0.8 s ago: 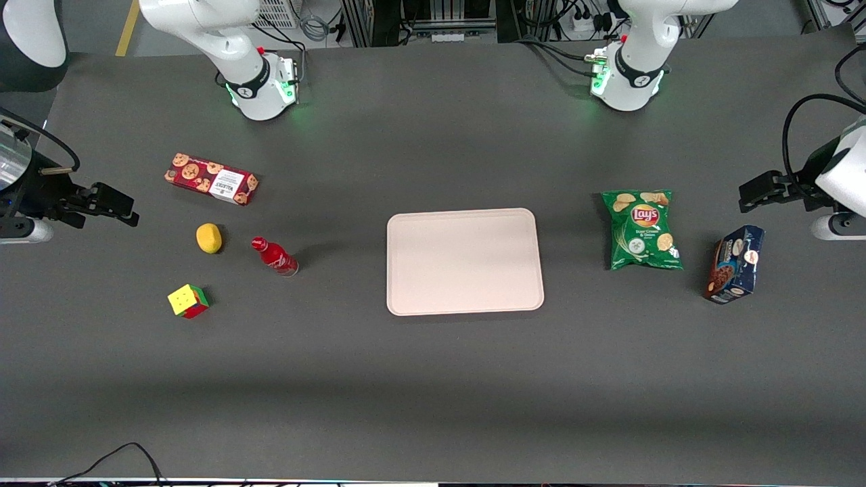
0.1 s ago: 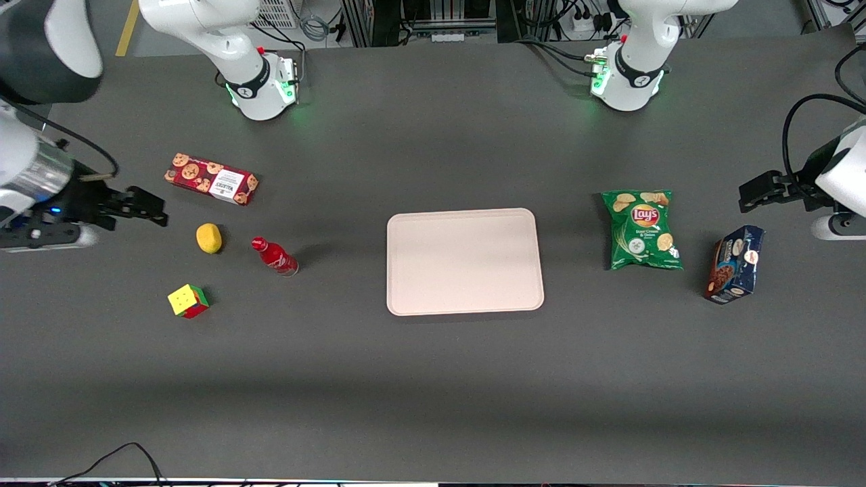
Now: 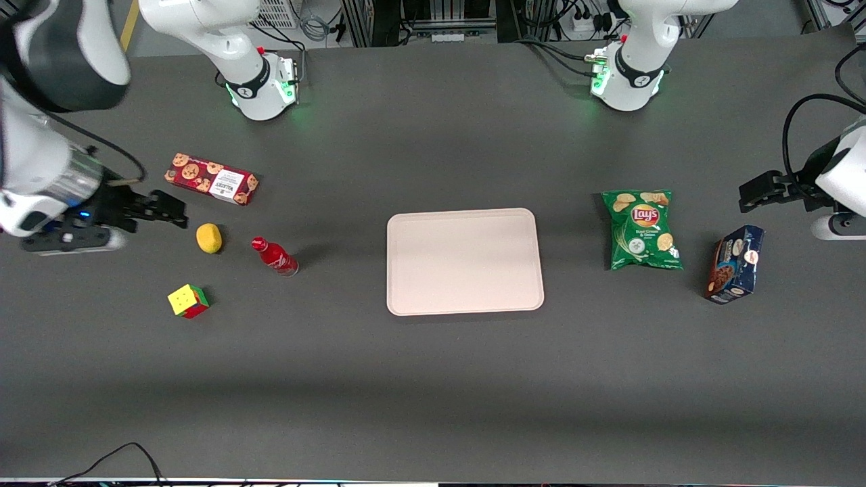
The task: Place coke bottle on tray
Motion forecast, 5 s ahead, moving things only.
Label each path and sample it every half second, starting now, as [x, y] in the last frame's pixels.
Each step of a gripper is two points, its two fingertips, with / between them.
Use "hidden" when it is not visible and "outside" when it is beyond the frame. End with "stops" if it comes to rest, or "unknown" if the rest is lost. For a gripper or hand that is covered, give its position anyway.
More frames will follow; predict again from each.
red coke bottle: [275, 257] [275, 257] [275, 257] [275, 257] [275, 257] [273, 255] [261, 238] [296, 221] [348, 222] [396, 242] [410, 257]
gripper: [134, 228]/[181, 224] [218, 235]/[259, 230] [233, 238]/[271, 233] [239, 248]/[277, 242] [246, 250]/[274, 246] [257, 251]/[270, 249] [234, 227]/[248, 224] [250, 192]/[268, 189] [338, 206]/[354, 205] [387, 232]/[403, 232] [403, 249]/[417, 249]

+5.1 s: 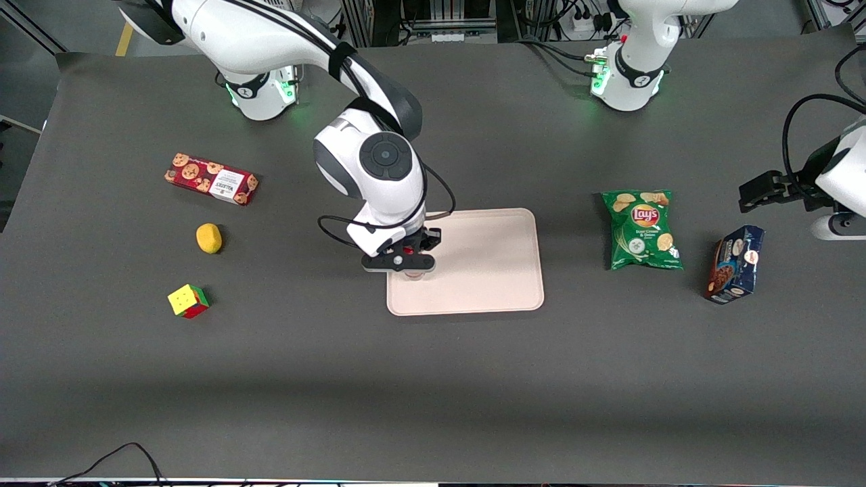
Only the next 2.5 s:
gripper: [403, 253]/[418, 253] [402, 257]/[415, 257] [395, 256]/[420, 257] [339, 266]/[382, 269] [191, 253]/[239, 253] [108, 240]/[155, 242]

